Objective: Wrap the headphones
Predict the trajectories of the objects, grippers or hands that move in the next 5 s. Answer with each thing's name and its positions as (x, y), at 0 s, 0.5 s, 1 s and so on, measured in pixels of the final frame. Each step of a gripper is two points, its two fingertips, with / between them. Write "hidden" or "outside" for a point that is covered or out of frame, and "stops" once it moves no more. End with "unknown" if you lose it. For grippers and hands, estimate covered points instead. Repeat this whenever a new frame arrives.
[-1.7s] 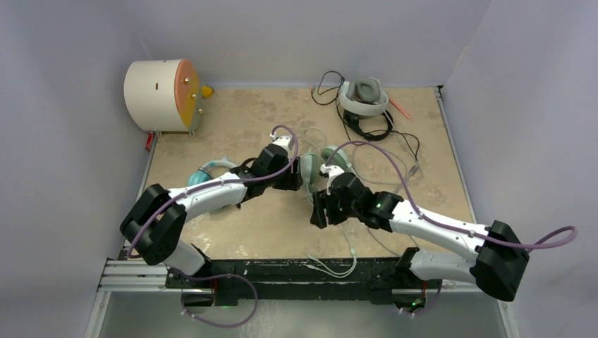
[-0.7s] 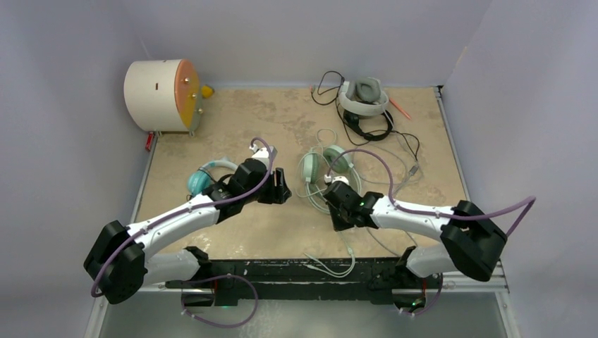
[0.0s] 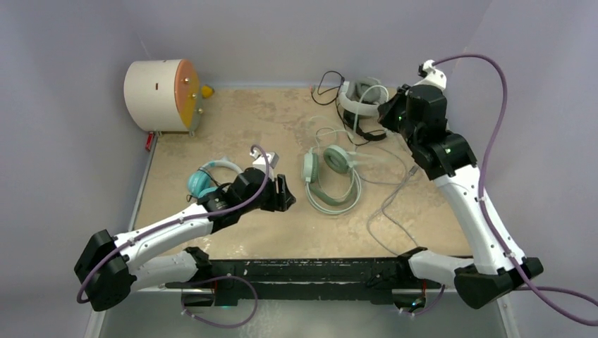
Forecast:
mint green wired headphones: (331, 178) (331, 178) (331, 178) (327, 179) (322, 179) (321, 179) (321, 179) (319, 179) stops
robot's left gripper: (281, 198)/(295, 200) (301, 215)/(320, 215) (304, 197)/(315, 195) (287, 167)/(301, 166) (273, 176)/(296, 172) (287, 187)/(310, 183) (290, 185)/(301, 183) (290, 184)/(292, 184) stops
robot's right gripper: (379, 107)/(379, 107) (368, 158)/(380, 160) (348, 181)/(361, 181) (303, 213)/(322, 208) (320, 185)/(344, 181) (331, 172)/(356, 169) (324, 177)/(344, 173) (307, 213)/(325, 201) (297, 212)/(310, 203) (305, 195)/(305, 195) (299, 202)/(308, 198)

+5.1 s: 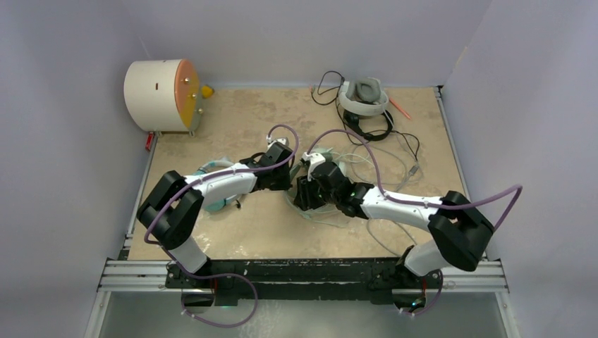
mint green wired headphones: (316, 180) (315, 180) (313, 181) (311, 182) (309, 182) (308, 181) (307, 180) (305, 178) (300, 170) (291, 137) (293, 128)
robot's left gripper: (287, 186)/(289, 186) (285, 187)/(287, 187) (282, 183)/(284, 183) (273, 183)/(295, 184) (275, 202)/(294, 194) (274, 202)/(290, 194) (273, 200)/(286, 193) (273, 191)/(275, 190) (266, 180)/(268, 179) (251, 138)/(253, 138) (248, 130)/(251, 130)
robot's right gripper: (295, 202)/(303, 198) (302, 197)/(302, 197) (379, 156)/(379, 156) (356, 174)/(373, 176) (332, 165)/(353, 166) (327, 173)/(341, 175) (329, 173)/(340, 175) (332, 169)/(344, 170) (342, 170)/(360, 169) (339, 163)/(355, 158) (330, 151)/(344, 143)

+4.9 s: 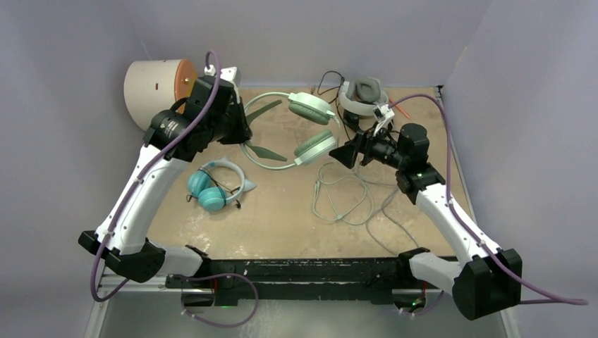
mint green wired headphones: (291, 129) (309, 121) (325, 118) (329, 126) (326, 165) (325, 207) (304, 178) (292, 146) (289, 139) (276, 99) (277, 94)
robot's left gripper: (249, 133)/(251, 132) (264, 116)/(266, 116) (297, 133)/(299, 132) (315, 134)/(315, 134) (316, 161)/(316, 161) (305, 193)/(307, 194) (264, 161)/(266, 162) (245, 145)/(247, 145) (250, 150)/(252, 149) (248, 127)/(249, 126) (247, 120)/(249, 119)
robot's right gripper: (331, 151)/(344, 143) (329, 153)/(337, 145) (325, 152)/(326, 151) (304, 167)/(306, 165) (304, 170)/(304, 170) (321, 153)/(321, 153) (329, 156)/(329, 156) (309, 176)/(309, 176) (306, 176)/(306, 176) (300, 194)/(302, 192) (290, 204)/(299, 189)

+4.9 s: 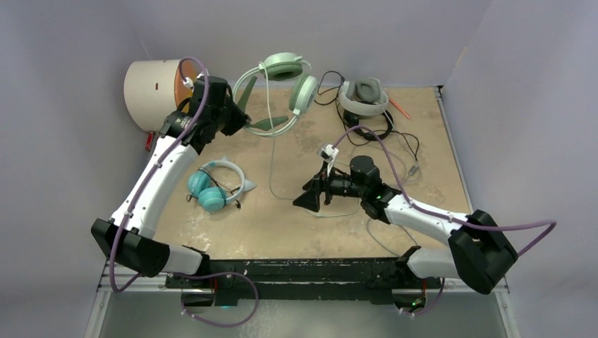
mint green wired headphones: (277, 93) (276, 95) (274, 95) (276, 94) (292, 105) (303, 153) (301, 197) (296, 196) (301, 171) (304, 156) (302, 134)
robot's left gripper: (248, 120)/(249, 118) (246, 121)/(248, 120) (244, 118)/(246, 117) (236, 114)/(237, 113) (256, 113)/(258, 112) (273, 149)/(274, 149) (275, 177)/(276, 179) (266, 159)/(267, 160) (269, 148)/(271, 149) (271, 150)/(273, 150) (262, 137)/(265, 136)
robot's right gripper: (293, 202)/(301, 188) (269, 204)/(279, 187) (278, 202)/(279, 201) (297, 201)/(297, 201) (312, 196)/(312, 196) (324, 176)/(324, 176) (334, 168)/(334, 168) (326, 179)/(326, 179) (316, 180)/(316, 180) (310, 183)/(311, 183) (312, 191)/(316, 189)

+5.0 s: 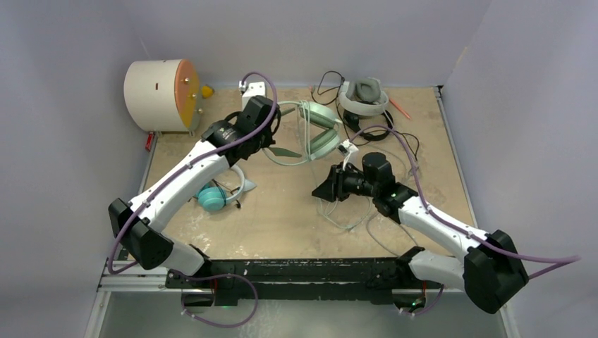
mint green wired headphones: (302, 133) (309, 120) (307, 112) (304, 129) (302, 169) (300, 209) (293, 203) (290, 193) (296, 178) (297, 153) (295, 140)
robot's left gripper: (262, 135)/(265, 135) (267, 124)/(270, 124) (268, 118)/(270, 118) (265, 111)/(267, 110) (270, 140)/(272, 141) (278, 176)/(279, 178) (275, 164)/(276, 166) (268, 155)/(269, 157) (263, 149)/(265, 151) (257, 142)/(259, 142) (253, 139)/(255, 139)
robot's right gripper: (312, 192)/(317, 190) (306, 195)/(316, 188) (296, 196)/(303, 191) (300, 191)/(300, 191) (316, 169)/(316, 169) (318, 176)/(318, 176) (318, 185)/(318, 185) (317, 186)/(317, 186) (307, 190)/(308, 190) (301, 187)/(305, 186) (310, 186)/(318, 181)

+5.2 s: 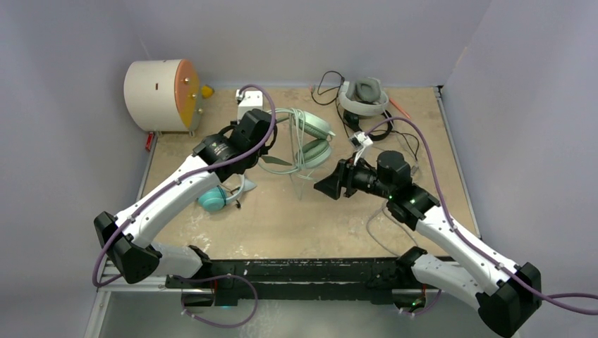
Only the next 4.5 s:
mint green wired headphones: (296, 140) (295, 137) (293, 135) (295, 133) (296, 133) (299, 138) (302, 142) (304, 150) (303, 133) (304, 114)
robot's left gripper: (252, 140)/(255, 140) (251, 141)/(253, 140) (250, 140)/(252, 139) (254, 139)/(256, 139) (255, 139)/(257, 139) (259, 143)/(261, 142) (265, 146)/(267, 146) (267, 150)/(269, 150) (256, 141)/(258, 140) (263, 120)/(265, 120)
robot's right gripper: (315, 185)/(325, 179) (318, 189)/(335, 186) (322, 191)/(338, 195) (322, 185)/(328, 187) (322, 178)/(323, 178) (322, 178)/(323, 177) (319, 182)/(319, 181) (310, 184)/(311, 178) (313, 195)/(318, 181) (309, 196)/(323, 182)

